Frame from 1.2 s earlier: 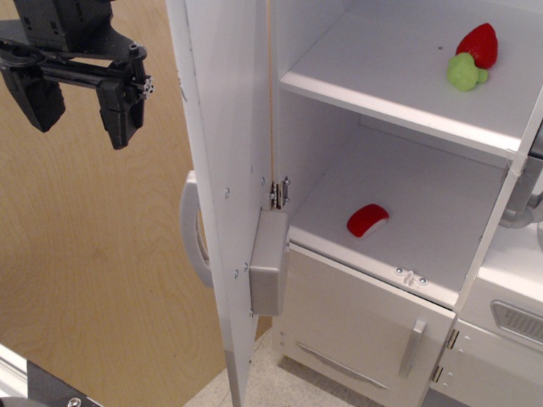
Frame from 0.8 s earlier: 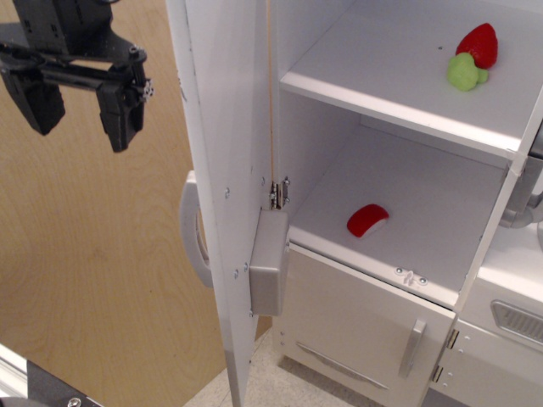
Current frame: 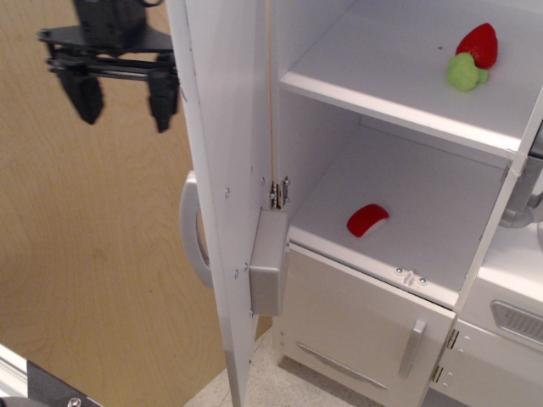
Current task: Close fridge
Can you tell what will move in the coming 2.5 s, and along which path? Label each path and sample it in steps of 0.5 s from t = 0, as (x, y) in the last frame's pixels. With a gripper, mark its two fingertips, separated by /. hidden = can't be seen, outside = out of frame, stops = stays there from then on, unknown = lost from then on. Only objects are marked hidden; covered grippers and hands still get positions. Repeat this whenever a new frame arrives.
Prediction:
white fridge door: (231, 165) (286, 176) (357, 160) (391, 142) (394, 138) (394, 138)
black two-finger gripper: (91, 124)/(162, 132) (162, 115)/(235, 124) (232, 101)/(303, 111) (279, 76)/(347, 83) (261, 89)/(333, 98) (237, 107)/(313, 119)

